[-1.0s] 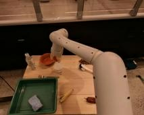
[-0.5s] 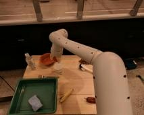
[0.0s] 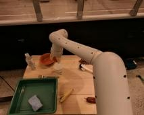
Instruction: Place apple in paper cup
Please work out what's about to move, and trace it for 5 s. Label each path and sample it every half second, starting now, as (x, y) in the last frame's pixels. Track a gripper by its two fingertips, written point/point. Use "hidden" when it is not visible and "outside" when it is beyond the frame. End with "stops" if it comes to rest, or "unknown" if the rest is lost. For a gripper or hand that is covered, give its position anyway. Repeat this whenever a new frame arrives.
red apple: (55, 59) (55, 59) (55, 59) (56, 59) (58, 62) (63, 67) hidden hidden hidden hidden hidden
white paper cup: (58, 68) (58, 68) (58, 68) (58, 68) (59, 69) (61, 69) (65, 72) (67, 73) (67, 71) stops
robot's right gripper: (58, 64)/(51, 61) (58, 64)/(51, 61) (59, 65)/(51, 61) (59, 65)/(51, 61) (59, 65)/(50, 61) (61, 65)/(49, 60) stops

